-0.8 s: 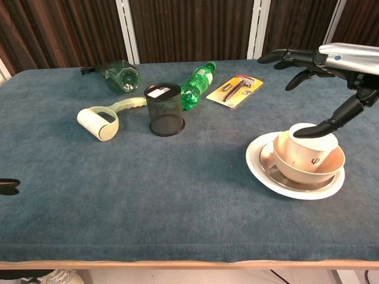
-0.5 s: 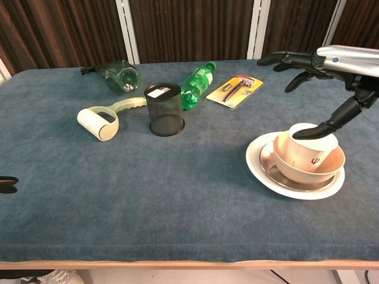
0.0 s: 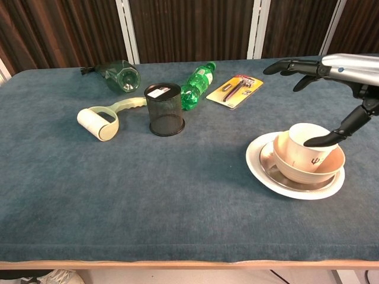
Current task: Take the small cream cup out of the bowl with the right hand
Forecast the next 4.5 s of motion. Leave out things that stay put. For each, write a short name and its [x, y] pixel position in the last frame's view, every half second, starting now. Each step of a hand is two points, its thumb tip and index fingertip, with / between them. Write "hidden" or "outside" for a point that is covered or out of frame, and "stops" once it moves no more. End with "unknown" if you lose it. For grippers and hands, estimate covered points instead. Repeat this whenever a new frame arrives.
small cream paper cup: [310, 149] [310, 149] [309, 148] [308, 148] [309, 149] [326, 130] hidden hidden hidden hidden
right robot hand: [305, 144]/[264, 72] [327, 150]/[286, 82] [325, 153]/[289, 96] [322, 156]/[292, 110] [318, 156]/[301, 127] [337, 138]/[322, 106] outside outside outside outside

